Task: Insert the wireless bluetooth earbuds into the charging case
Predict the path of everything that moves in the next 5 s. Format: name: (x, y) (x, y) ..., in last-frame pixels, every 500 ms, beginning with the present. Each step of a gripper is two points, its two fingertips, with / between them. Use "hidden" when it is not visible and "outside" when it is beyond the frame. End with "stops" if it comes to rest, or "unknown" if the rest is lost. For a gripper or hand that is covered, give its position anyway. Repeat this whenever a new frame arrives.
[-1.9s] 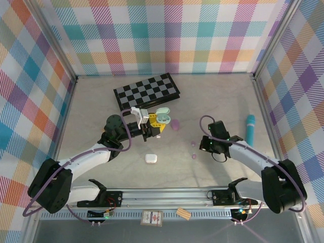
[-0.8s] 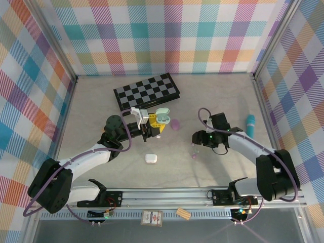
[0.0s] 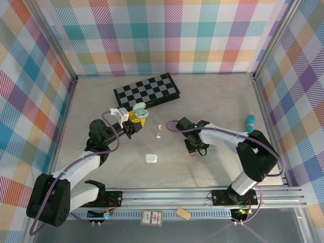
mint green charging case: (141, 111) (140, 110) (139, 110) (138, 109) (139, 110) (140, 111) (145, 113) (157, 118) (165, 121) (169, 124) (170, 124)
robot's left gripper: (140, 113)/(144, 117) (137, 112)/(141, 116) (137, 112)/(141, 116) (137, 112)/(141, 116) (137, 112)/(141, 116) (138, 112)/(141, 117) (145, 116)/(148, 121) (156, 120)/(159, 125) (164, 123)/(166, 128) (169, 126)/(170, 131) (170, 127)/(171, 132)
robot's right gripper: (193, 148)/(201, 146) (194, 150)/(200, 147) (195, 151)/(200, 148) (198, 152)/(201, 150) (198, 152)/(202, 150) (198, 152)/(201, 150) (197, 143)/(200, 142) (194, 135)/(197, 135) (184, 127)/(187, 127) (177, 121)/(178, 121) (175, 123)/(176, 123)

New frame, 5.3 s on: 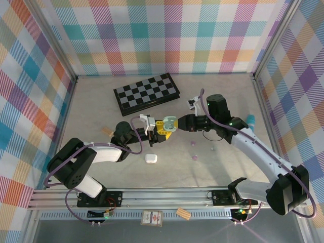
robot's right gripper: (175, 124)/(176, 124) (174, 125)/(176, 125) (173, 124)/(178, 125) (186, 124)/(192, 124) (208, 136)/(216, 141) (211, 141)/(217, 146) (210, 141)/(216, 147) (209, 144)/(213, 147) (208, 144)/(210, 146) stops

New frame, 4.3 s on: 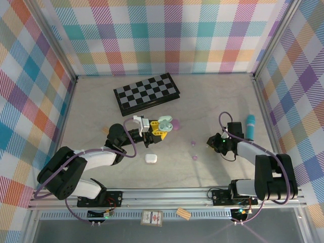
mint green charging case: (166, 124) (166, 124) (166, 124) (166, 125) (166, 125) (166, 125) (166, 125) (168, 125) (173, 123) stops
mint green earbud: (169, 127) (169, 127) (169, 127) (169, 127) (169, 127) (169, 127) (169, 128) (171, 127) (176, 125) hidden hidden
mint green earbud: (209, 147) (209, 147) (208, 147) (208, 147) (209, 148) (210, 148) hidden (201, 129) (186, 130) hidden hidden
robot's left gripper: (165, 125)/(166, 131) (165, 125)/(166, 131) (165, 126)/(166, 131) (165, 126)/(166, 131) (165, 126)/(166, 131) (165, 126)/(166, 132) (165, 126)/(166, 132) (167, 126)/(169, 132) (172, 124)/(174, 129) (175, 124)/(177, 129) (175, 125)/(177, 131)
robot's right gripper: (208, 143)/(209, 145) (207, 143)/(210, 145) (207, 143)/(209, 145) (207, 143)/(210, 145) (210, 144)/(212, 147) (210, 145)/(212, 146) (208, 139)/(210, 140) (201, 127)/(203, 128) (187, 127)/(189, 128) (177, 123)/(179, 123) (173, 123)/(175, 124)

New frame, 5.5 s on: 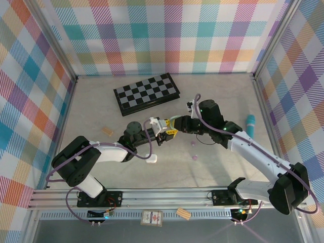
mint green charging case: (176, 123) (176, 122) (176, 122) (175, 122) (175, 122) (174, 121) (173, 120) (173, 119) (176, 119) (182, 118) (188, 118)
robot's left gripper: (175, 124)/(177, 130) (174, 124)/(177, 130) (174, 122)/(177, 128) (175, 124)/(177, 129) (174, 122)/(177, 128) (173, 120)/(175, 125) (173, 119)/(175, 125) (173, 118)/(175, 124) (171, 116)/(177, 127) (163, 123)/(172, 141) (159, 127)/(169, 144)
robot's right gripper: (172, 124)/(175, 125) (171, 124)/(176, 125) (176, 122)/(183, 122) (174, 112)/(184, 112) (179, 115)/(189, 115) (177, 117)/(182, 123) (175, 116)/(176, 120) (174, 116)/(175, 119) (175, 116)/(176, 119) (190, 116)/(192, 119) (192, 116)/(195, 119)

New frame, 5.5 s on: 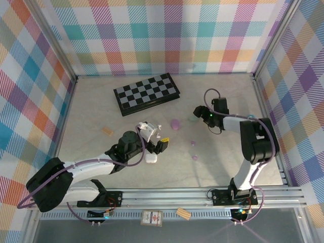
purple charging case: (175, 125) hidden hidden hidden hidden hidden hidden (180, 132) (184, 135) (184, 136) (183, 133)
robot's left gripper: (154, 126)/(168, 138) (155, 119)/(172, 121) (165, 122)/(182, 122) (171, 124)/(183, 125) (172, 125)/(180, 125) (172, 125)/(178, 125) (169, 122)/(175, 123) (177, 131)/(181, 137) (183, 134)/(185, 140) (183, 134)/(185, 141) (183, 130)/(186, 136)
robot's right gripper: (196, 112)/(204, 119) (204, 115)/(216, 120) (206, 124)/(219, 128) (206, 127)/(219, 131) (206, 129)/(219, 133) (206, 130)/(219, 134) (200, 130)/(210, 135) (195, 127)/(199, 134) (189, 130)/(192, 136) (185, 133)/(187, 136) (187, 131)/(190, 134)

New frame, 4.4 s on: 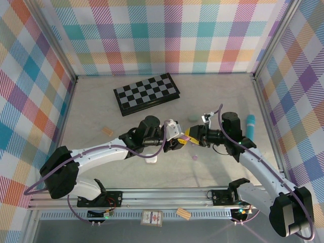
purple charging case: (184, 136) (183, 134) (182, 132) (181, 132) (178, 137) (172, 144) (172, 142) hidden hidden hidden hidden
robot's left gripper: (183, 134)/(186, 141) (183, 130)/(186, 136) (183, 130)/(186, 136) (181, 129)/(187, 139) (155, 127)/(168, 139) (140, 128)/(155, 133) (128, 127)/(143, 127) (121, 128)/(137, 126) stops
robot's right gripper: (185, 133)/(187, 136) (187, 131)/(190, 135) (185, 131)/(188, 133) (185, 131)/(186, 132) (181, 133)/(184, 133) (168, 142)/(171, 142) (167, 139)/(179, 137) (165, 143)/(179, 142) (167, 142)/(178, 142) (170, 142)/(179, 142) (170, 142)/(178, 141)

